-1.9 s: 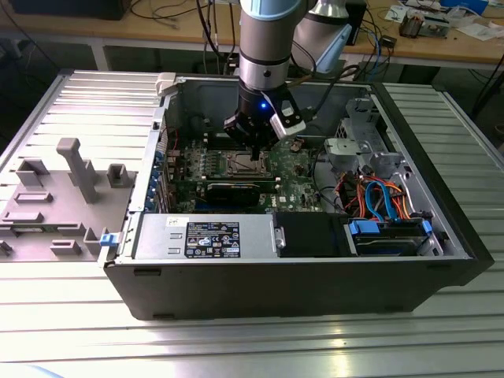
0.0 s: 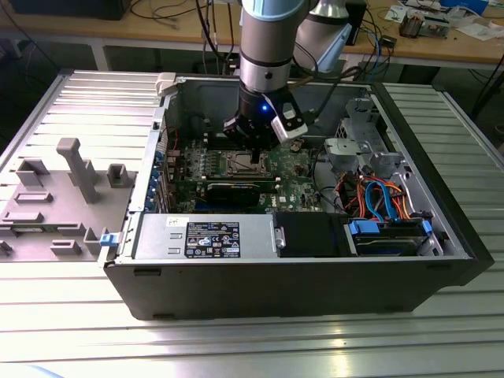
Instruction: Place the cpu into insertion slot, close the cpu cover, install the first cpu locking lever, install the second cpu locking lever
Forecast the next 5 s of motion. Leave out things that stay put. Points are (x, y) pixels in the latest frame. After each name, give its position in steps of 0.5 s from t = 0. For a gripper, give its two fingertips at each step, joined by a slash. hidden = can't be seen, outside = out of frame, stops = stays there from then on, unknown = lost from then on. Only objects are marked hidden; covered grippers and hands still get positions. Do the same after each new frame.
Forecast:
gripper: (255, 160)/(255, 160) (255, 162)/(255, 162) (256, 162)/(255, 162) (256, 162)/(255, 162) (256, 162)/(255, 162) (255, 162)/(255, 162) (254, 164)/(254, 164) (254, 167)/(254, 167) (251, 167)/(251, 167) (244, 168)/(244, 168) (242, 168)/(242, 168)

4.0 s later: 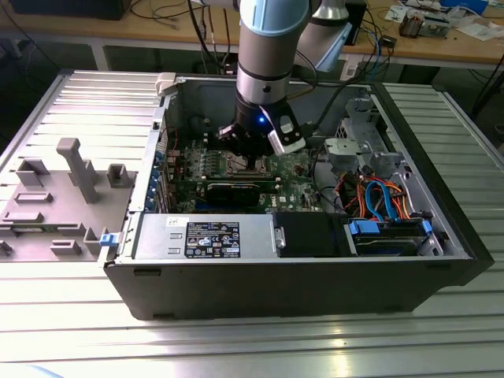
gripper: (251, 167)/(251, 167) (244, 168)/(244, 168) (242, 168)/(242, 168) (242, 168)/(242, 168) (242, 168)/(242, 168) (242, 169)/(242, 169) (240, 171)/(239, 171) (237, 173)/(237, 173) (231, 172)/(231, 172) stops

